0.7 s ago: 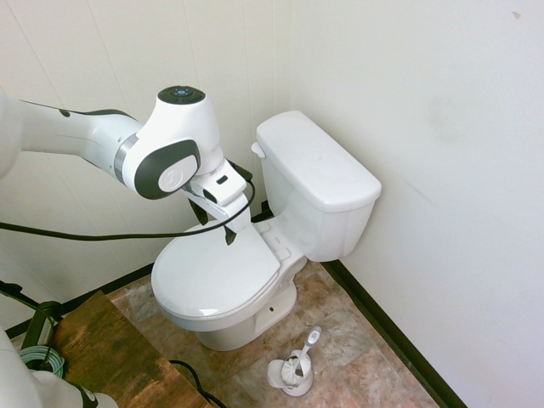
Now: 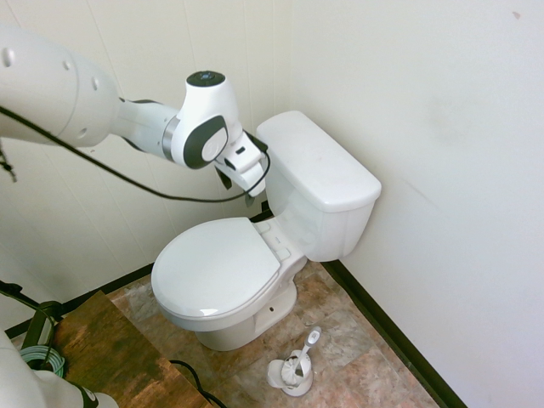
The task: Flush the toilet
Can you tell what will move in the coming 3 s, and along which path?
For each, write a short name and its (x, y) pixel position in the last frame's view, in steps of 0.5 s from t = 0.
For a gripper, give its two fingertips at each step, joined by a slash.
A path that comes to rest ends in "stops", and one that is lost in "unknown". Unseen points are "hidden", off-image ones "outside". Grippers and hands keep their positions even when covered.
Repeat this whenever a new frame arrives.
robot gripper: (248, 207)/(229, 190) (247, 162)/(229, 145) (254, 151)/(238, 136) (256, 147)/(246, 137) (257, 146)/(251, 141) (257, 148)/(255, 147) (258, 156)/(256, 154)

